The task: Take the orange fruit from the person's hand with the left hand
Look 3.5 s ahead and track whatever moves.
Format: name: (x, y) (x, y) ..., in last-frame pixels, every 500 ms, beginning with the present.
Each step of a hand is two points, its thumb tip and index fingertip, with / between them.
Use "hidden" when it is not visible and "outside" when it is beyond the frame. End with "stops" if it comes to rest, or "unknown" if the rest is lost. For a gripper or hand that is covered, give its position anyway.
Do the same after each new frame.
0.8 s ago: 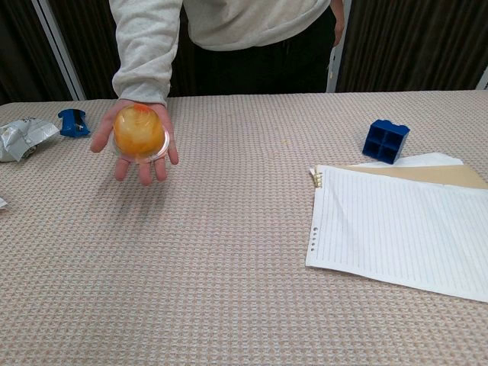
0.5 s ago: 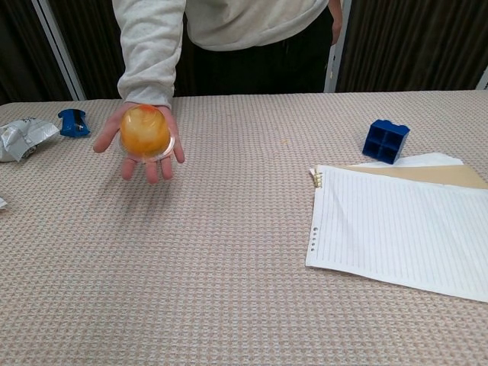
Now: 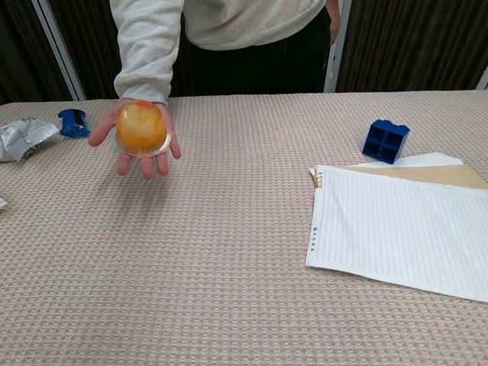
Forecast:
orange fruit jelly cup: (142, 128) (144, 127) (145, 125) (147, 123) (140, 117) (124, 101) (81, 158) (42, 219)
human hand: (92, 143)/(122, 173) (94, 142)/(124, 172) (95, 140)/(125, 170) (95, 139)/(126, 168) (93, 137)/(125, 164) (92, 135)/(126, 161) (89, 135)/(122, 161) (86, 135)/(117, 162)
five-fingered robot hand: outside outside (60, 129)/(115, 57) (131, 145)/(173, 101) (154, 131)/(168, 109) (143, 111)/(152, 91) (97, 169)/(107, 147) (55, 230)/(66, 207)

